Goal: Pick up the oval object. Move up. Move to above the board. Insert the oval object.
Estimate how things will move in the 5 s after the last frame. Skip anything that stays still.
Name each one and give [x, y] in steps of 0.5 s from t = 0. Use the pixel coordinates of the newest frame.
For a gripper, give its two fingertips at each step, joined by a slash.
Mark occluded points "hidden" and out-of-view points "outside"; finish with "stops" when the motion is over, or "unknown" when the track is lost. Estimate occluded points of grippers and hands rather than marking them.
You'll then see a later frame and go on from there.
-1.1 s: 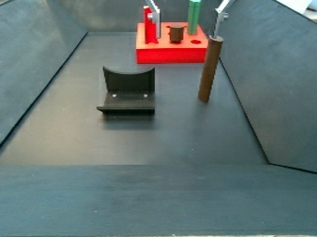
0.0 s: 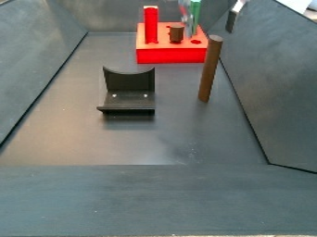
long brown oval peg: [210, 69] [210, 69] [209, 68] [206, 65] [209, 54] [213, 42] [219, 24] [212, 9] hidden hidden hidden
gripper: [190, 37]/[226, 32] [188, 58]/[222, 52] [198, 60]/[219, 56] [198, 58]/[214, 55] [199, 59]/[214, 57] [201, 41]/[217, 39] [214, 5]/[232, 3] outside outside outside outside

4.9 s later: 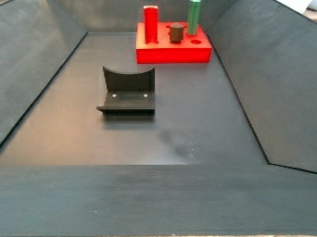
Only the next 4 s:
long brown oval peg: hidden hidden [179, 2] [183, 4] [181, 5] [177, 6] [174, 6] [169, 7] [171, 7]

